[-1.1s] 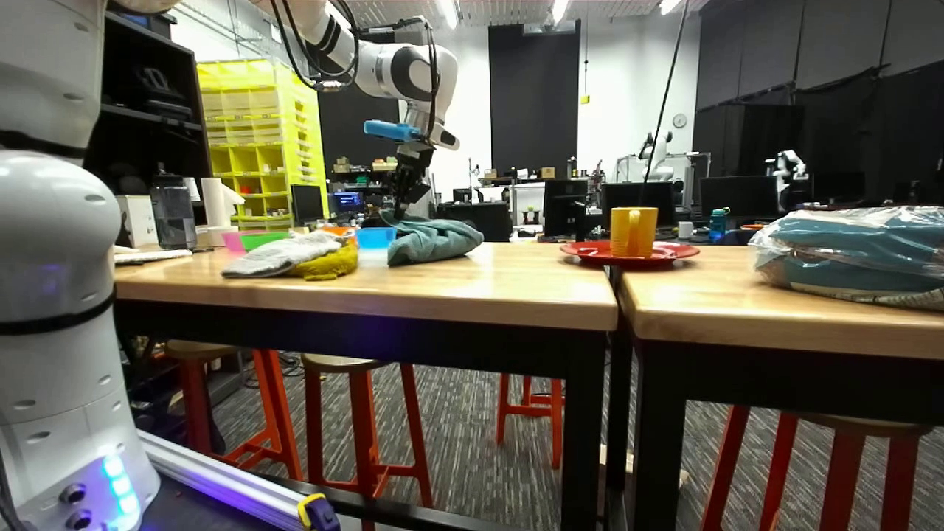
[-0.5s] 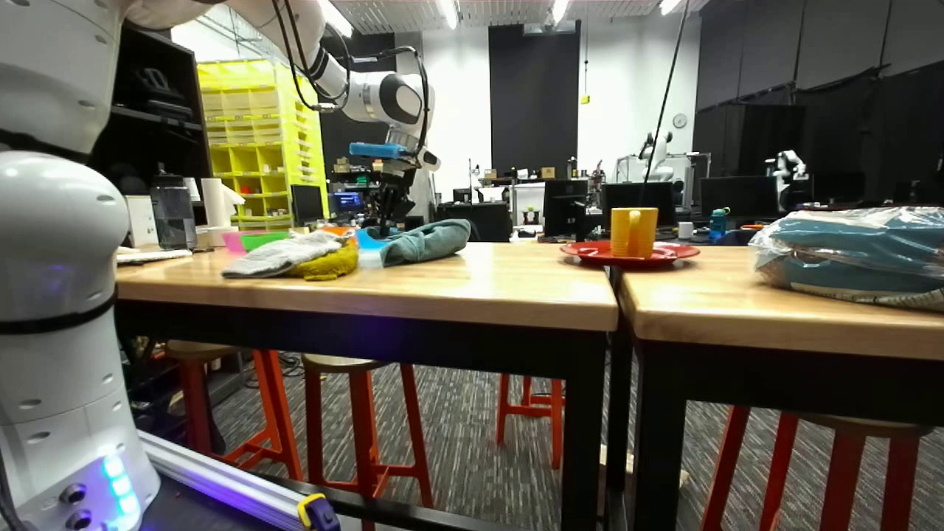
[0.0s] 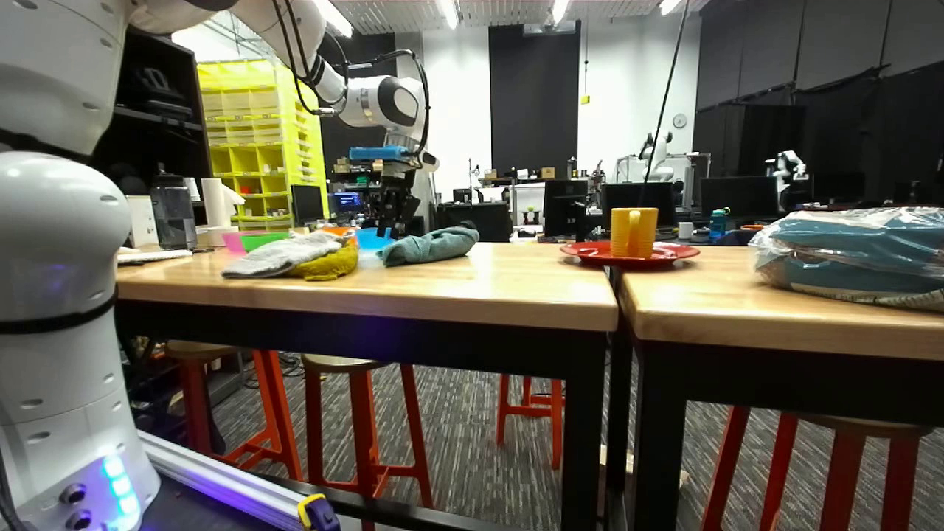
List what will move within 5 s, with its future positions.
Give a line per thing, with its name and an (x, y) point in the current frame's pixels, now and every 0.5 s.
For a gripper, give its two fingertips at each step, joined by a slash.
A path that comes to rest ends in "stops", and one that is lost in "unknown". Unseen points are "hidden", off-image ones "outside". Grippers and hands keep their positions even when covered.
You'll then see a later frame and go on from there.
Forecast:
teal cloth: (429, 245) (429, 245) (430, 246) (431, 246) (429, 246) (423, 244) (408, 242) stops
gripper: (392, 240)/(380, 238) (421, 227)/(394, 227) (442, 229)/(414, 229) (446, 245)/(433, 245) (442, 252)/(440, 252) (433, 250)/(432, 250) (416, 247)/(414, 247) (407, 246)/(403, 246) (412, 240)/(393, 240) (420, 225)/(390, 225) (431, 213)/(400, 214)

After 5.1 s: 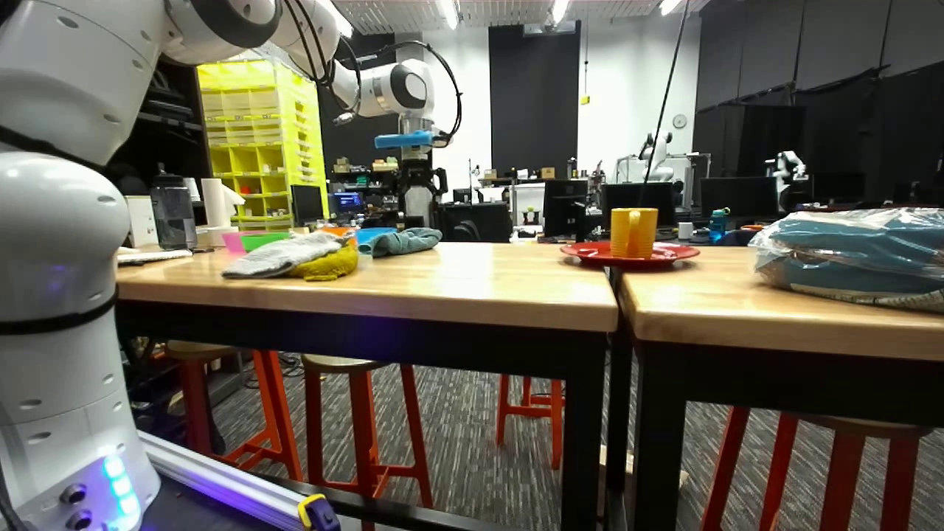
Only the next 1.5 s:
gripper: (433, 211)/(402, 212) (437, 200)/(404, 199) (441, 196)/(406, 194) (441, 194)/(403, 191)

